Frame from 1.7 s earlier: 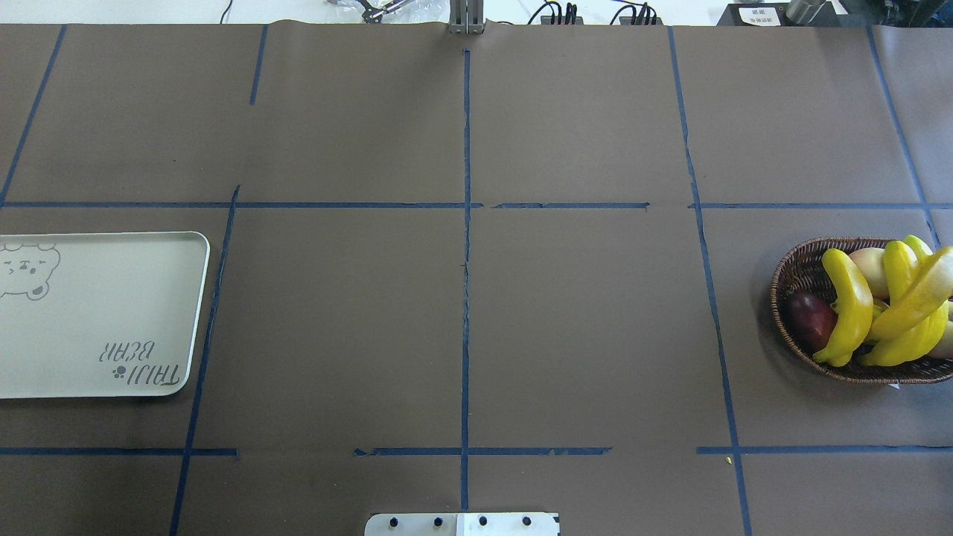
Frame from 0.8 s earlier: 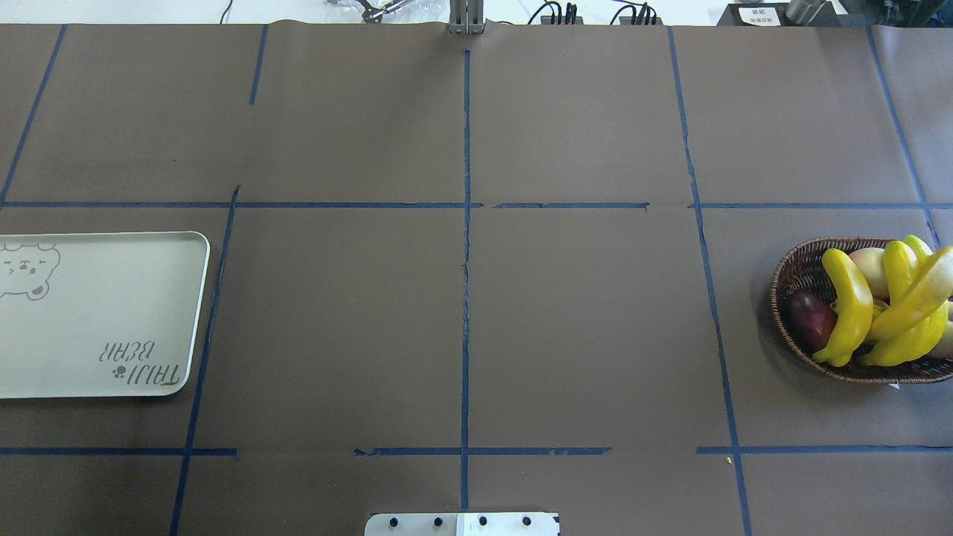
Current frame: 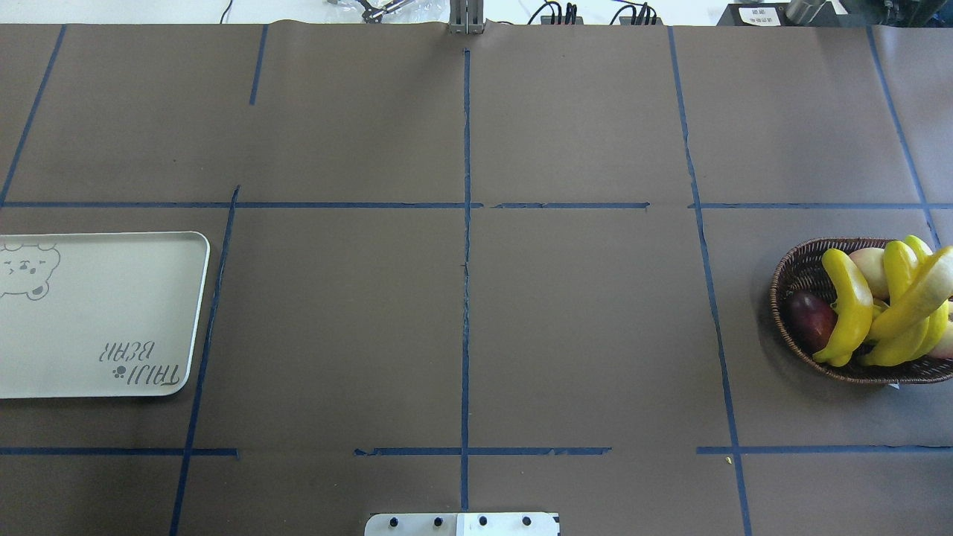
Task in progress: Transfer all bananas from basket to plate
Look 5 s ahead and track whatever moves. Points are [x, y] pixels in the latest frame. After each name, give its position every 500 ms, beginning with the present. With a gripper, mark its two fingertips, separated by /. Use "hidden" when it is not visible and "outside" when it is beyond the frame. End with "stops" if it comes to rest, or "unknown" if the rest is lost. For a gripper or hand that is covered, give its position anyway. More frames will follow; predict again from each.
yellow banana: [919, 296] [919, 296] [919, 296] [919, 296] [919, 299] [927, 302] [908, 277] [765, 231] [624, 215] [549, 219] [474, 224]
robot's left gripper: outside outside outside outside outside outside outside outside outside [132, 151]/[178, 156] [259, 156]/[310, 142]
robot's right gripper: outside [932, 242]/outside [892, 267]/[952, 304] [885, 281]/[944, 319] [898, 294]/[934, 317] [923, 299]/[950, 315] [874, 259]/[901, 272] [724, 220]/[748, 230] [572, 226]/[595, 234] [460, 232]/[481, 241] [425, 233]/[447, 241]

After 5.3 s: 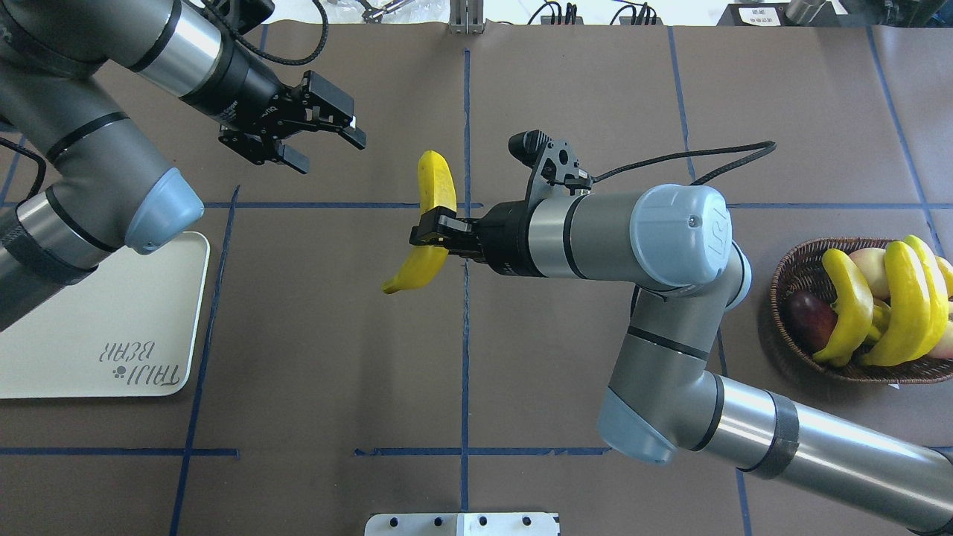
yellow banana: [429, 226] [418, 235] [412, 239] [410, 240] [402, 239] [325, 227] [248, 216] [149, 234] [47, 290] [13, 306] [9, 299]
robot's left gripper: [307, 168]/[359, 146] [368, 195]/[423, 168] [394, 216]/[448, 186] [413, 212]/[439, 198] [415, 212]/[435, 200] [403, 204]/[423, 193] [290, 162]/[308, 149] [149, 200]/[167, 190] [42, 267]/[63, 260] [13, 286]/[34, 280] outside/[17, 261]
robot's right gripper: [415, 236]/[438, 245] [401, 244]/[424, 253] [395, 244]/[418, 253] [395, 244]/[418, 254] [393, 238]/[423, 250] [391, 218]/[445, 243] [432, 198]/[487, 226] [517, 178]/[574, 202] [635, 158]/[695, 166] [678, 146]/[739, 150] [681, 144]/[741, 148]

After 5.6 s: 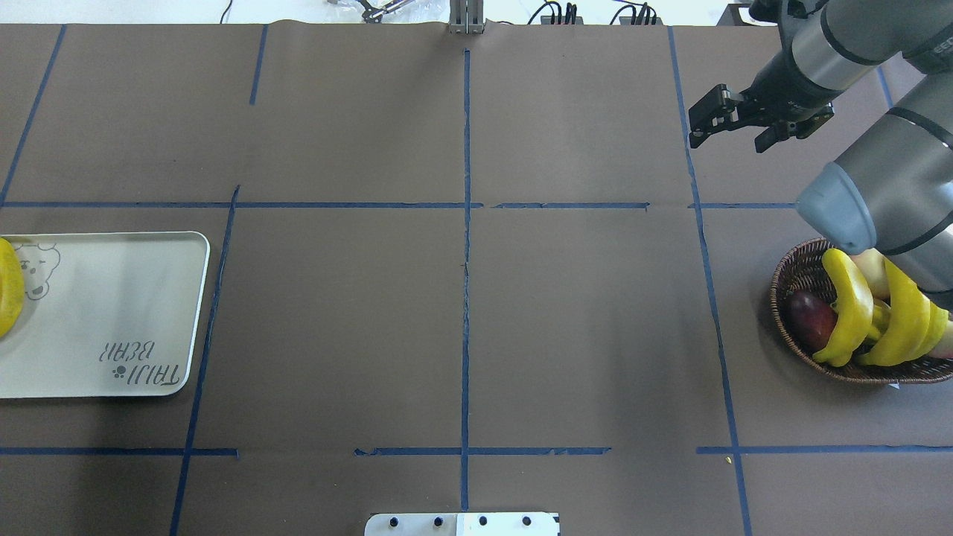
yellow banana: [850, 307] [850, 307] [850, 307] [850, 307] [850, 307] [850, 299] [848, 286] [844, 271] [739, 212] [601, 183] [526, 184]
robot's left gripper: outside outside/[1, 212] outside/[10, 205] outside/[11, 203] outside/[11, 202] outside/[11, 202] outside/[11, 201] outside/[13, 199] outside/[32, 177] [97, 153]/[146, 147] [230, 156]/[279, 133]
robot's right gripper: [695, 143]/[755, 147] [805, 188]/[867, 184] [870, 244]/[939, 253] [841, 279]/[905, 293] [831, 299]/[892, 310] [832, 308]/[873, 315] [834, 308]/[861, 312] [833, 278]/[861, 283] [731, 215]/[756, 220] [590, 186]/[614, 191] [482, 193]/[505, 202]

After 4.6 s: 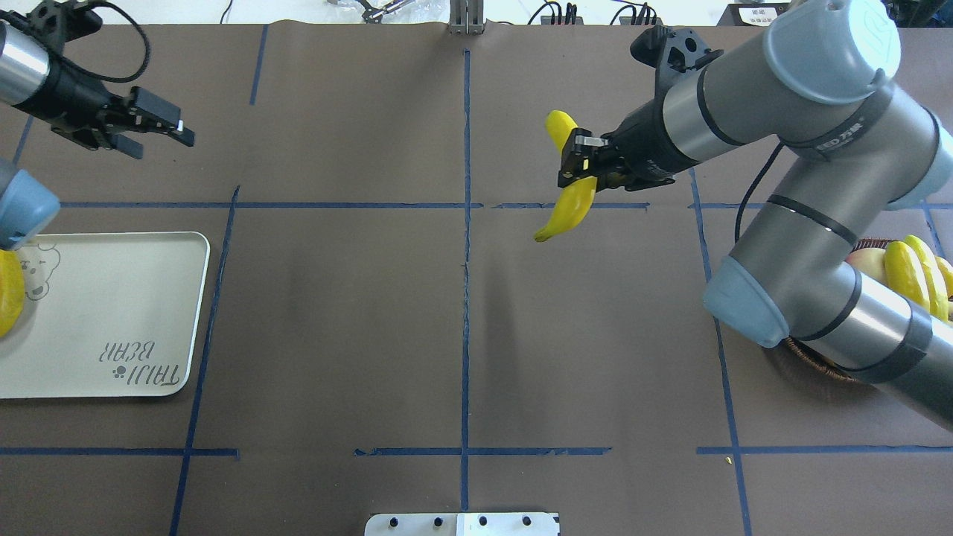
yellow banana: [573, 177] [501, 191] [442, 210] [432, 218] [428, 222] [428, 223] [429, 223] [385, 208] [265, 194] [125, 254] [46, 293]
robot's left gripper: [131, 152]/[179, 143] [252, 155]/[301, 128] [328, 157]/[375, 113] [392, 195]/[439, 151] [414, 209]/[460, 168] [425, 205]/[451, 182] [430, 201]/[447, 186] [396, 186]/[412, 171] [268, 160]/[282, 144] [125, 227]/[141, 216] [48, 268]/[67, 259]
robot's right gripper: [565, 182]/[590, 188] [467, 201]/[489, 210] [428, 222]/[451, 231] [421, 227]/[444, 235] [419, 230]/[442, 238] [418, 230]/[441, 238] [412, 227]/[449, 240] [422, 206]/[476, 227] [480, 187]/[536, 206] [540, 163]/[598, 178] [586, 151]/[647, 160]

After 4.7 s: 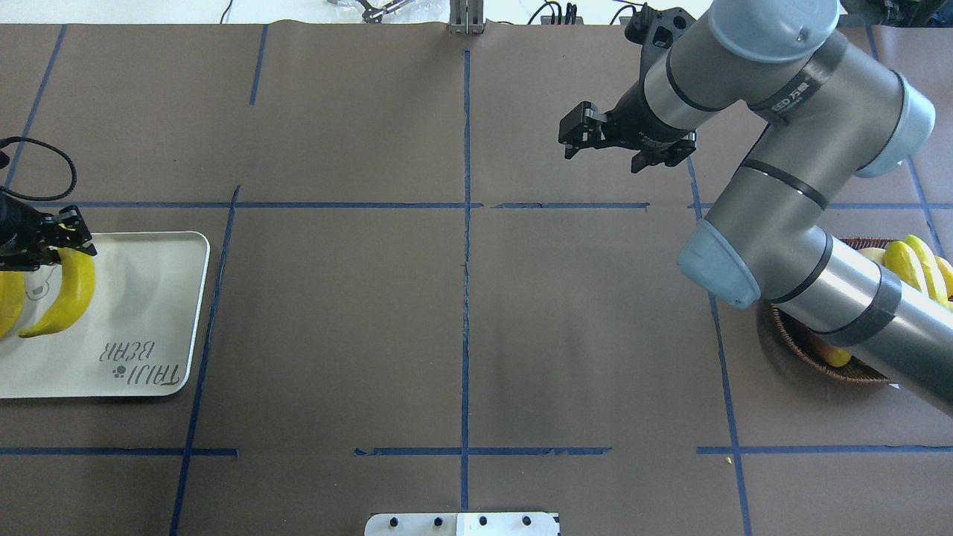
yellow banana: [70, 290] [31, 295] stops
robot's left gripper: [75, 259]/[94, 249] [26, 266]/[46, 258] [1, 261]/[40, 246] outside/[36, 207] [27, 190]/[77, 164] [50, 188]/[100, 165] [53, 187]/[102, 163] [54, 187]/[103, 164] [57, 189]/[106, 166] stops
robot's right gripper: [569, 154]/[629, 166] [588, 149]/[650, 158] [588, 148]/[650, 157] [603, 146]/[665, 154] [682, 167]/[748, 165] [811, 227]/[882, 223] [887, 259]/outside [893, 262]/outside [886, 291]/outside [888, 313]/[950, 326] [885, 320]/[936, 329]

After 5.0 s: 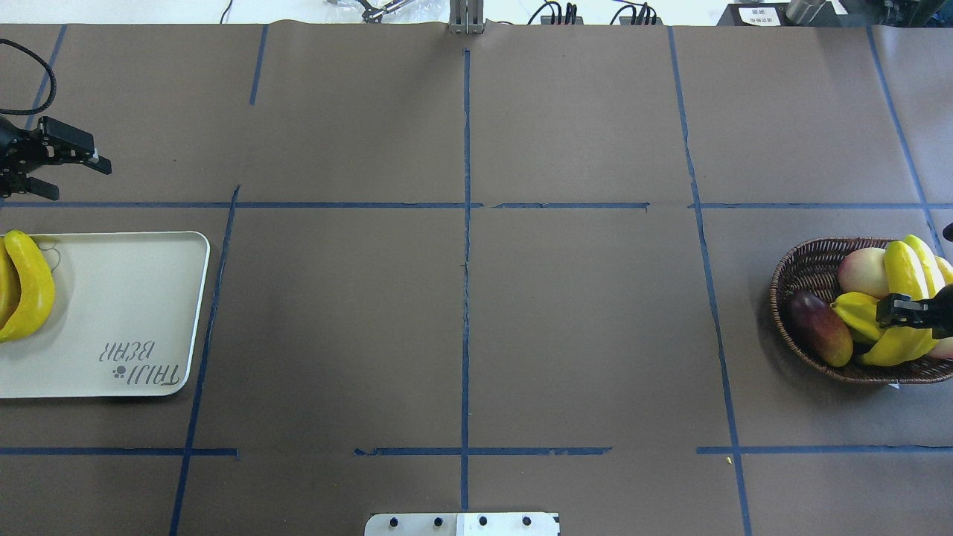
yellow banana: [904, 304] [904, 304] [901, 305] [902, 300] [829, 247] [686, 208] [543, 206] [478, 210] [441, 212] [419, 217] [411, 222]
robot's left gripper: [58, 193]/[108, 170] [58, 194]/[108, 171] [58, 194]/[108, 171] [59, 193]/[109, 170] [71, 189]/[120, 167] [122, 176]/[170, 157] [209, 159]/[257, 133] [296, 151]/[345, 113] [361, 168]/[411, 128] [389, 192]/[439, 155] [404, 208]/[450, 176]
robot's right gripper: [885, 320]/[936, 329] [885, 323]/[930, 331] [889, 325]/[923, 330] [891, 319]/[925, 324] [832, 272]/[865, 276] [675, 226]/[704, 229] [531, 228]/[557, 234] [452, 234]/[476, 241] [412, 238]/[438, 245] [400, 240]/[427, 248] [397, 241]/[424, 249]

